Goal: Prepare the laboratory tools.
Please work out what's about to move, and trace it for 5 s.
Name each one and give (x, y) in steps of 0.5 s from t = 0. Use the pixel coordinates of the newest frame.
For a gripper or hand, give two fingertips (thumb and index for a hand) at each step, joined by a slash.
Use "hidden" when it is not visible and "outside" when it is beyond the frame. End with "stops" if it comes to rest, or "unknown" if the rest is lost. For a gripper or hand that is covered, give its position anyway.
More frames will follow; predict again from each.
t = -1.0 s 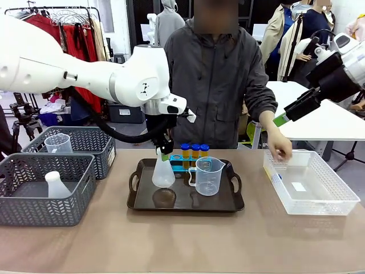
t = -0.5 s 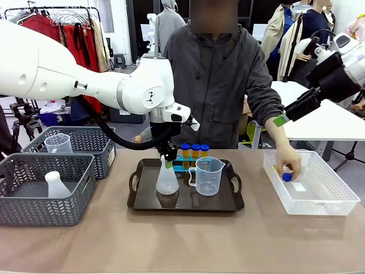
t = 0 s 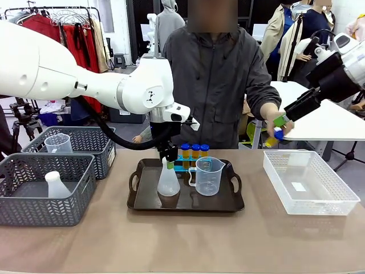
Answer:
blue-capped test tube of yellow liquid: (273, 139) (224, 78) (205, 33) (205, 9) (203, 9) (195, 40) (181, 109) (178, 143) (177, 157) stops
human hand on the left: outside outside outside (162, 150)/(159, 155) (162, 149)/(158, 155) (162, 149)/(159, 155) (164, 149)/(161, 154) (168, 147)/(165, 150) stops
human hand on the right: (273, 135)/(283, 134) (223, 72)/(227, 64) (206, 24)/(206, 18) (211, 1)/(208, 0) (209, 3)/(206, 0) (191, 29)/(192, 19) (179, 100)/(179, 93) (180, 133)/(175, 131) outside outside outside
robot's left gripper: (171, 168)/(164, 160) (172, 164)/(162, 152) (171, 156)/(160, 144) (169, 147)/(158, 135) (159, 127)/(148, 116) (150, 112)/(144, 103) (140, 100)/(137, 91) (140, 100)/(137, 91) (138, 104)/(135, 96) (130, 107)/(131, 98) (128, 109)/(128, 99)

